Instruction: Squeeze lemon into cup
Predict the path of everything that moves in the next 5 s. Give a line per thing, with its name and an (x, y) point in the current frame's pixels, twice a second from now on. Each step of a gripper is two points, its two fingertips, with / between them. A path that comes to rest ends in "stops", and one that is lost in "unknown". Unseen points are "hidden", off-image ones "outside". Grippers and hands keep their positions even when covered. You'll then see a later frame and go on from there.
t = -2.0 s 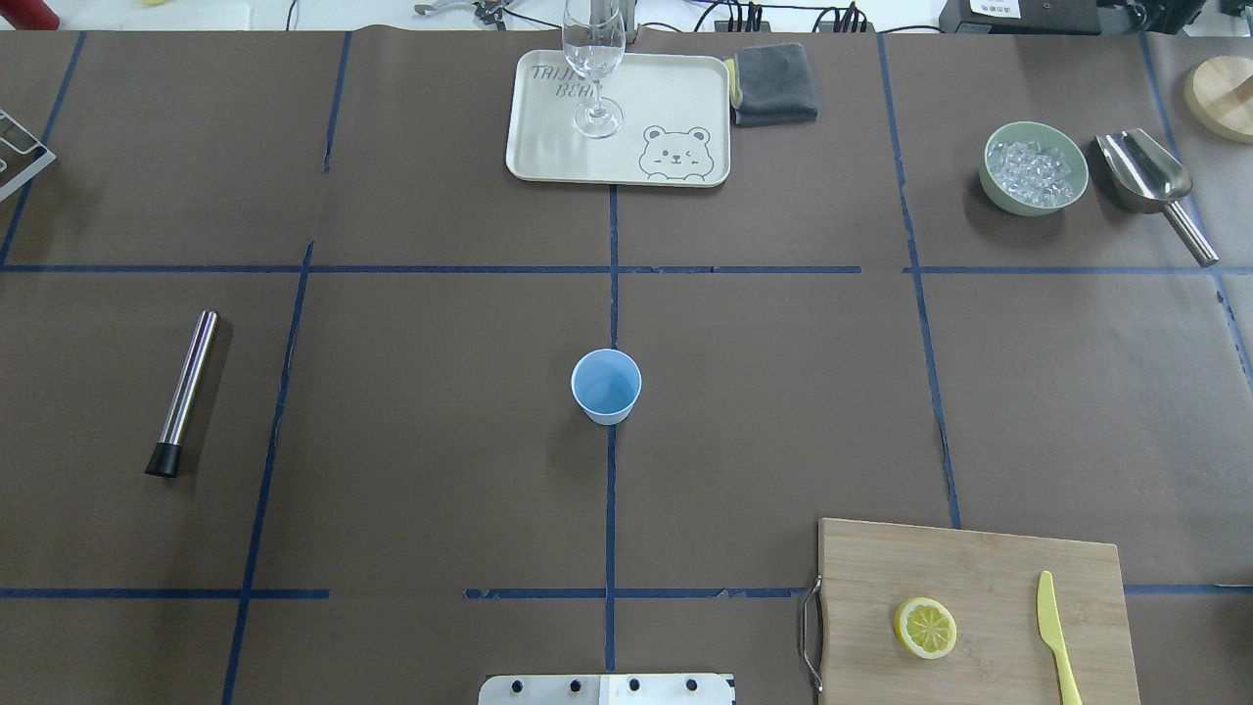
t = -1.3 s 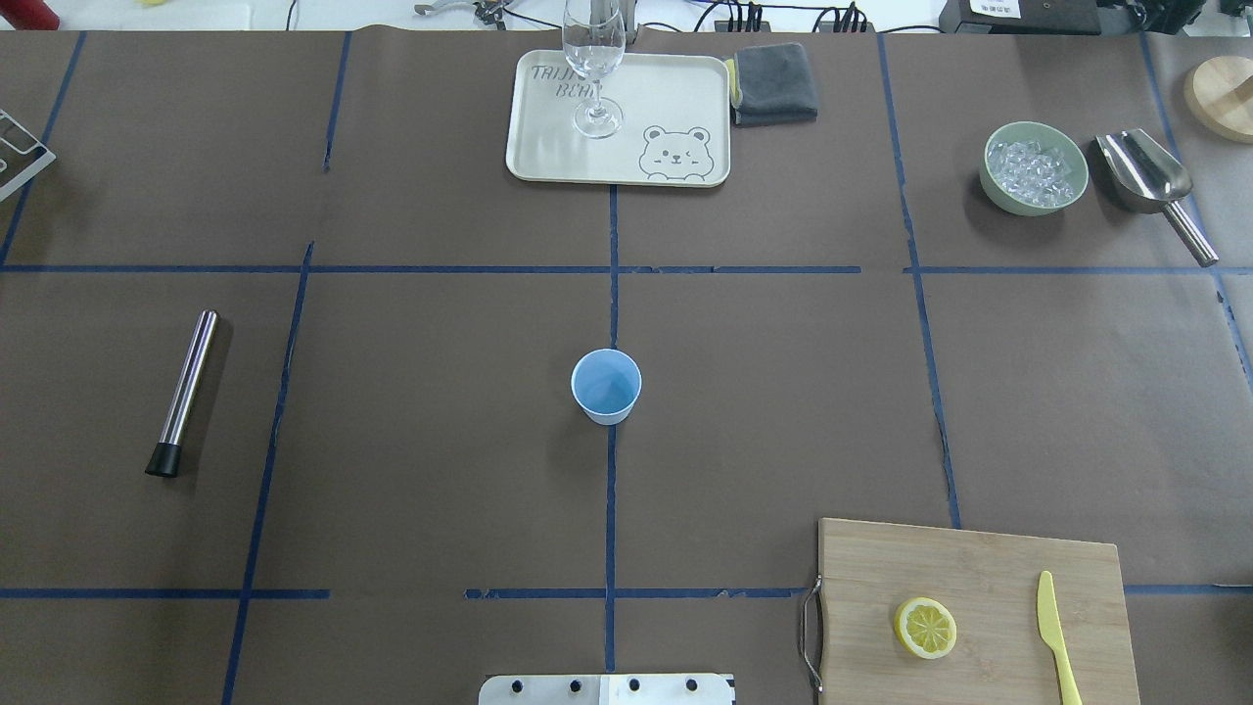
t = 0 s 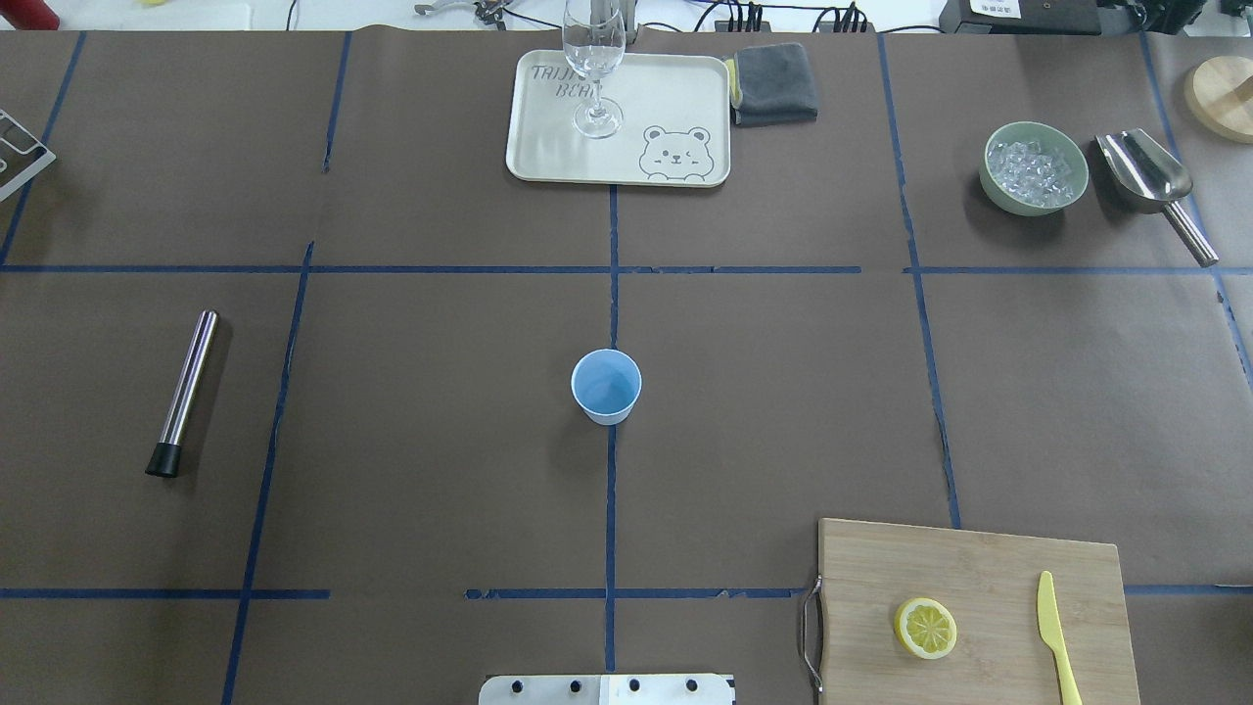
lemon slice: (926, 627) (926, 627) (926, 627) (926, 627) (926, 627) (925, 627) (923, 627) (921, 627) (916, 624) (909, 616) (901, 599)
lemon slice: hidden hidden hidden hidden hidden hidden hidden hidden hidden (909, 617) (864, 593)
robot's right gripper: (1248, 347)/outside (1044, 422)/(1106, 399) (924, 500)/(997, 481) (884, 572)/(961, 556) (880, 612)/(957, 595) (881, 625)/(958, 609) (879, 637)/(953, 620) (885, 635)/(945, 621) (887, 631)/(938, 619) (878, 627)/(927, 615) (887, 604)/(909, 600)

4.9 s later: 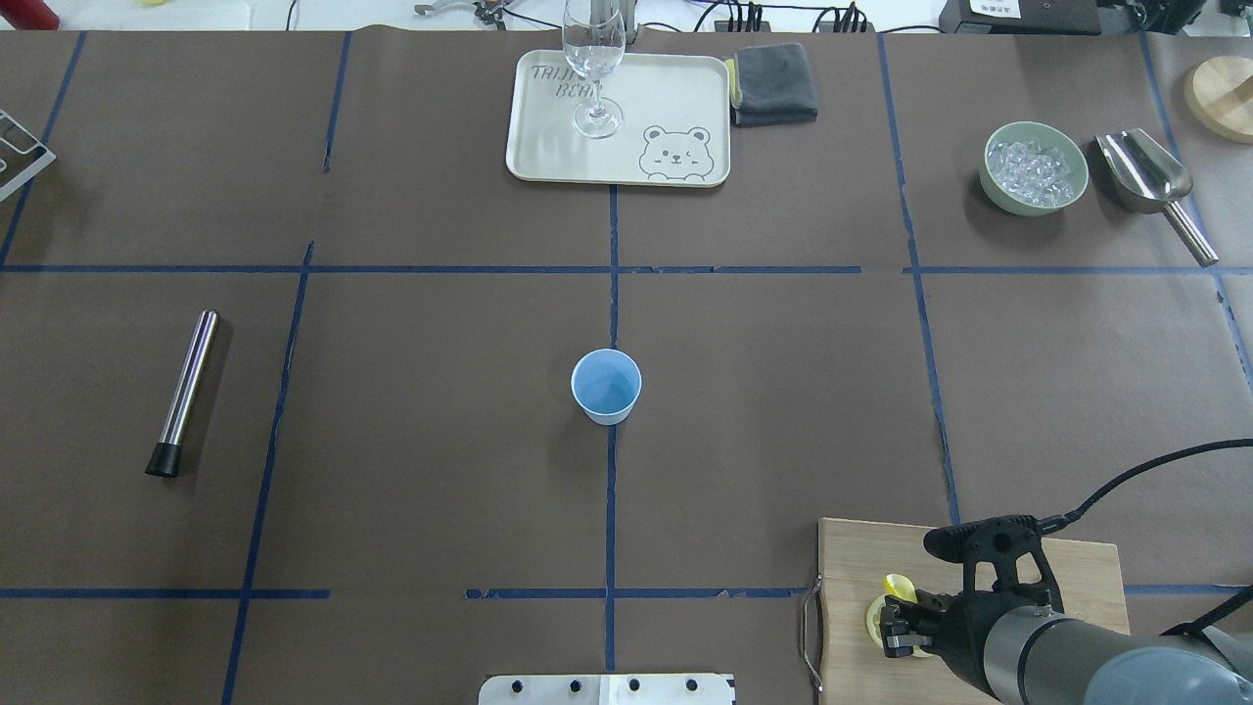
lemon slice: (901, 599) hidden hidden hidden hidden hidden hidden (607, 396) stops
lemon slice: (899, 601) (672, 545) (451, 484) (422, 298) (485, 242) (559, 201) stops
robot's right gripper: (885, 607)/(911, 602) (828, 581)/(840, 579) (704, 499)/(718, 499) (620, 424)/(633, 424) (599, 409)/(613, 409) (590, 395)/(603, 395) (585, 372)/(602, 372) (562, 370)/(628, 371) (580, 339)/(663, 338) (791, 265)/(871, 244) (1074, 232)/(1147, 195)

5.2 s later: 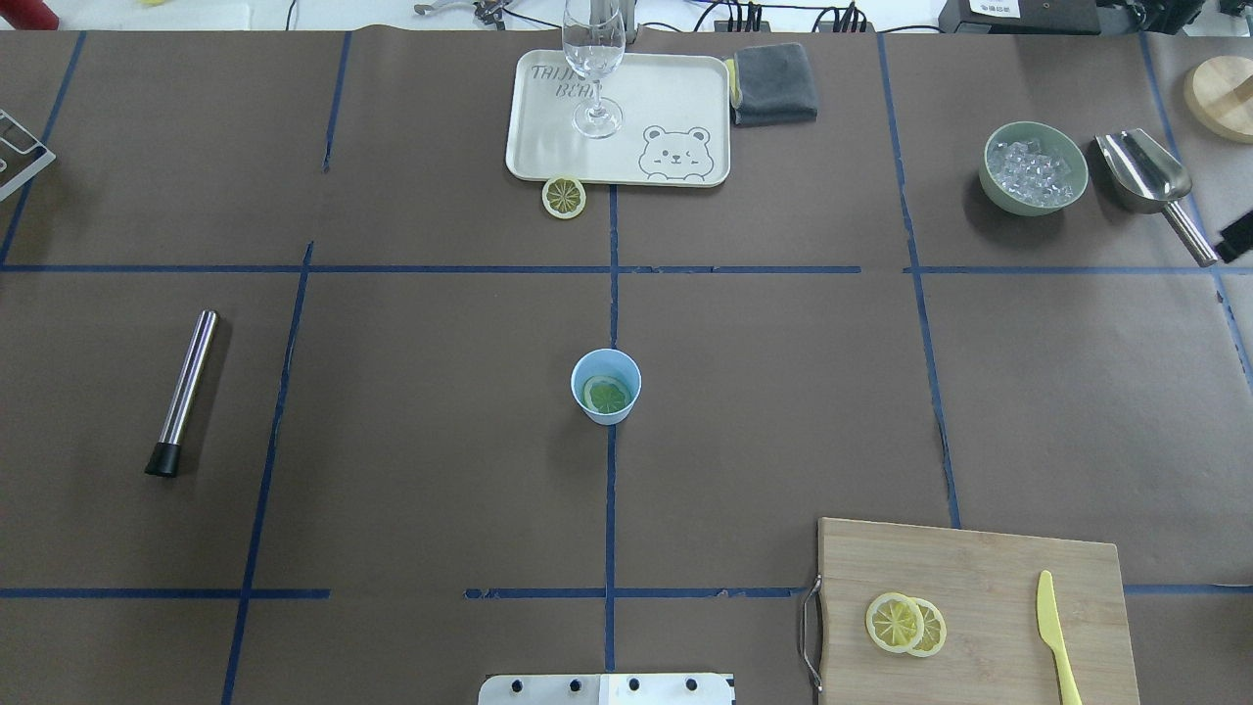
robot's left gripper: outside outside outside/(15, 145) outside/(40, 202) (41, 265)/(96, 286) (123, 307)/(164, 314) (166, 310)/(207, 318) (180, 320)/(220, 328) (184, 324)/(221, 333) stops
robot's right gripper: (1216, 260)/outside outside outside outside outside outside outside stops

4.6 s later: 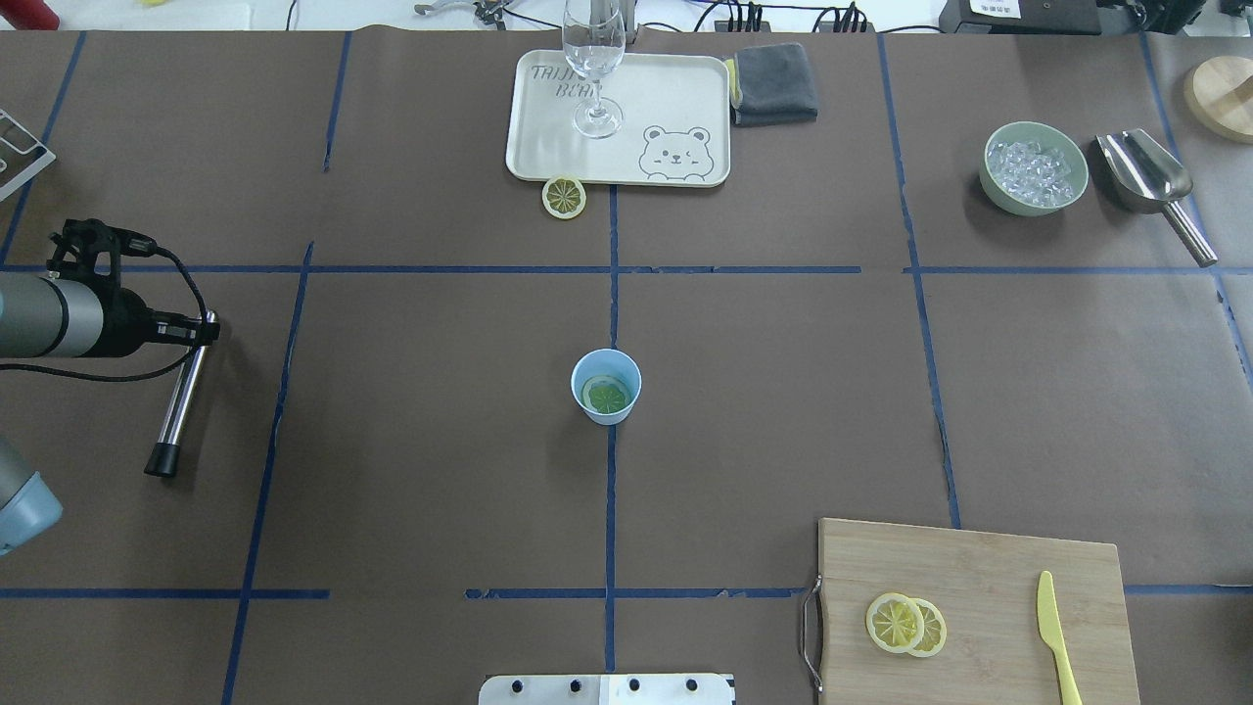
steel muddler with black tip: (184, 394) (177, 394) (175, 391) (203, 367) (273, 300) (376, 238) (533, 223) (600, 257) (619, 302) (616, 339) (625, 328)
robot's left gripper: (190, 326)/(220, 332) (194, 329)/(223, 336) (200, 329)/(220, 333) (218, 315)/(237, 320) (315, 234)/(331, 246) (392, 159)/(408, 176) (561, 138)/(578, 160) (639, 175)/(655, 198) (643, 241)/(659, 263) (642, 284)/(658, 305) (649, 289)/(664, 310)

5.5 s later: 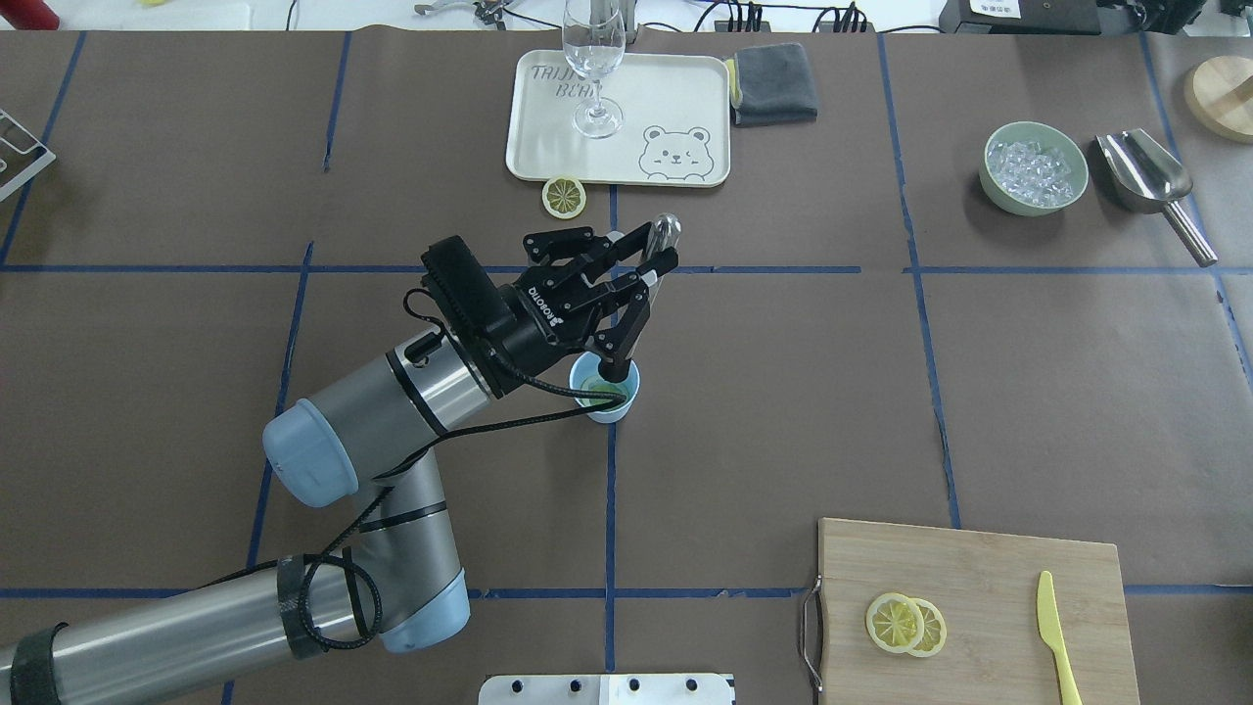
steel muddler with black tip: (638, 300) (602, 271) (482, 277) (381, 305) (320, 345) (259, 386) (222, 411) stops
robot's left gripper: (661, 229)/(680, 250) (652, 185)/(674, 204) (530, 194)/(551, 212) (387, 257)/(411, 266) (280, 321)/(304, 326) (249, 343)/(271, 347) (231, 345)/(267, 353) (170, 267)/(243, 295) outside/(69, 225) outside outside

